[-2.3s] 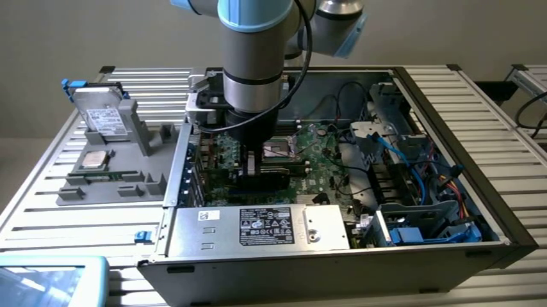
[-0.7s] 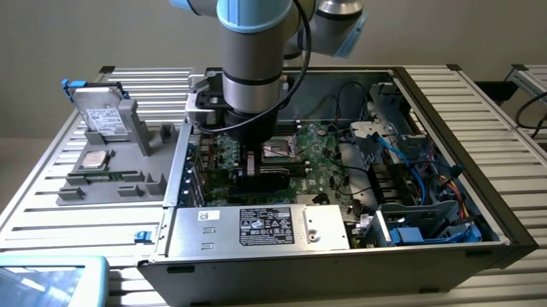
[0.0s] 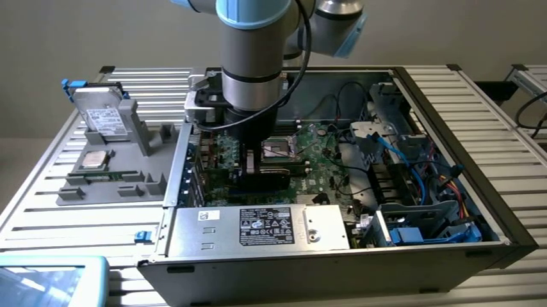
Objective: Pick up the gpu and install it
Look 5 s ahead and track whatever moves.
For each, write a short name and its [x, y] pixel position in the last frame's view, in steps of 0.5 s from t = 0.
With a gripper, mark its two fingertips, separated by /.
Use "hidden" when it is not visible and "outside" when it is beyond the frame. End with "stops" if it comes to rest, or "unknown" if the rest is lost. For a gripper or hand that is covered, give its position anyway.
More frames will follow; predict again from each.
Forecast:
gripper: [249, 173]/[249, 186] [249, 165]/[249, 179] [248, 157]/[248, 170] [248, 155]/[248, 169] [248, 155]/[248, 169] [248, 155]/[248, 169] [248, 159]/[248, 165] [247, 162]/[247, 163] [245, 163]/[245, 164] stops

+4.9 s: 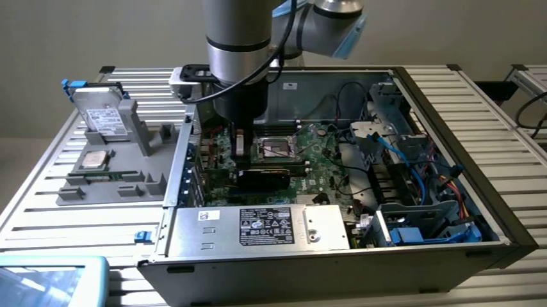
gripper: [243, 165]/[243, 165] [242, 166]/[242, 167] [242, 167]/[242, 168] [242, 168]/[242, 169] [241, 168]/[241, 169] [241, 168]/[241, 169] [242, 164]/[242, 165] [253, 163]/[253, 164] [253, 166]/[253, 167] stops

